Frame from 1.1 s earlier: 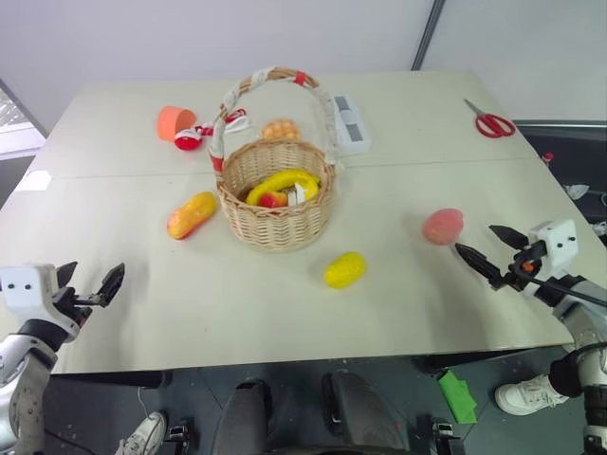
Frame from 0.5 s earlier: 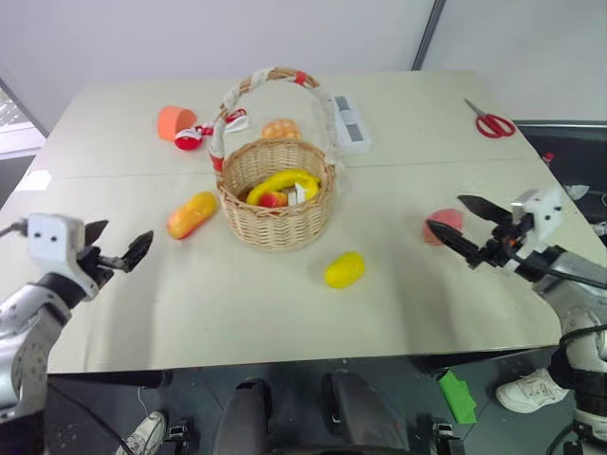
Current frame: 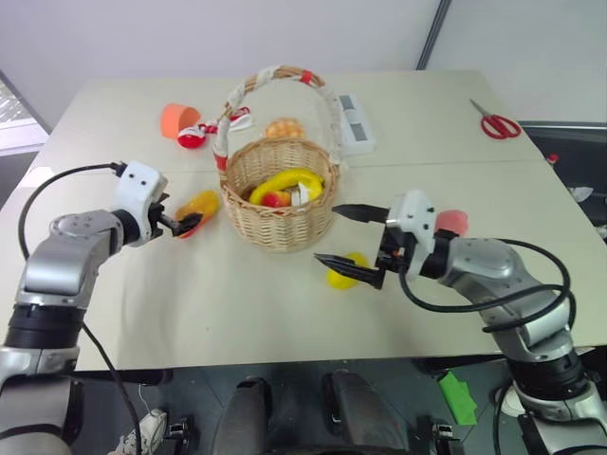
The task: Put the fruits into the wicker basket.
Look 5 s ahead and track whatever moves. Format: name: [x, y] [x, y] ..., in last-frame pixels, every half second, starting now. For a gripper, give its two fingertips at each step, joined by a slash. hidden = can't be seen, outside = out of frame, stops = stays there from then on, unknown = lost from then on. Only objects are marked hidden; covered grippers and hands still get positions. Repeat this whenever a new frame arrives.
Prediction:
yellow-orange mango: [192, 215] [179, 209] [211, 181] [285, 171] [284, 192] stops
yellow lemon: [345, 270] [345, 270] [345, 270] [345, 270] [345, 270] [324, 236] [289, 180] [294, 165] [302, 166] [293, 167] [293, 167]
pink peach: [443, 227] [443, 227] [443, 227] [443, 227] [443, 227] [443, 227] [443, 227] [443, 227] [442, 225] [413, 210] [343, 178]
left gripper: [170, 195]/[203, 214] [168, 201]/[200, 218] [199, 172]/[228, 191] [275, 144]/[301, 173] [260, 196]/[280, 237] [234, 225]/[253, 264] [211, 219]/[235, 248] [238, 220]/[264, 252] [288, 221]/[312, 260] [294, 219]/[317, 259] [241, 217]/[269, 248]
right gripper: [314, 254]/[332, 209] [304, 260]/[322, 212] [308, 252]/[327, 205] [331, 258]/[344, 210] [347, 286]/[342, 241] [321, 259]/[314, 217] [280, 198]/[285, 158] [303, 189]/[319, 148] [379, 214]/[405, 180] [393, 217]/[423, 196] [322, 193]/[350, 162]

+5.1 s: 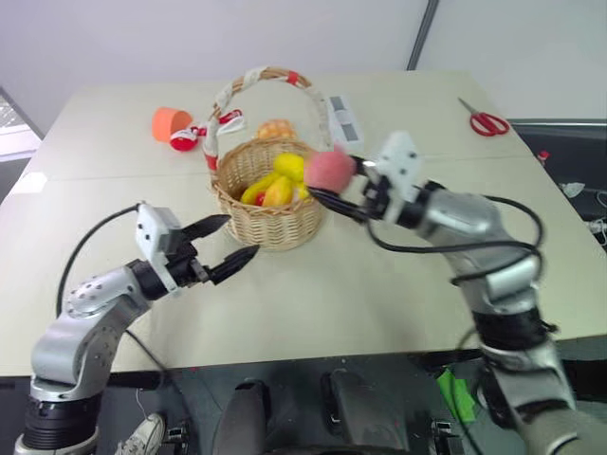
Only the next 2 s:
yellow-orange mango: [284, 194] [284, 194] [284, 194] [301, 186] [315, 179]
yellow lemon: [293, 167] [293, 167] [293, 167] [311, 160] [324, 155]
pink peach: [329, 172] [268, 161] [248, 169] [269, 162] [287, 155]
wicker basket: [276, 180] [276, 180] [276, 180] [299, 170] [316, 163]
left gripper: [230, 216]/[260, 246] [231, 216]/[263, 245] [238, 202]/[271, 230] [237, 195]/[272, 222] [235, 192]/[271, 218]
right gripper: [307, 188]/[336, 155] [259, 171]/[288, 134] [304, 171]/[334, 141] [343, 161]/[357, 141] [363, 154]/[364, 138]

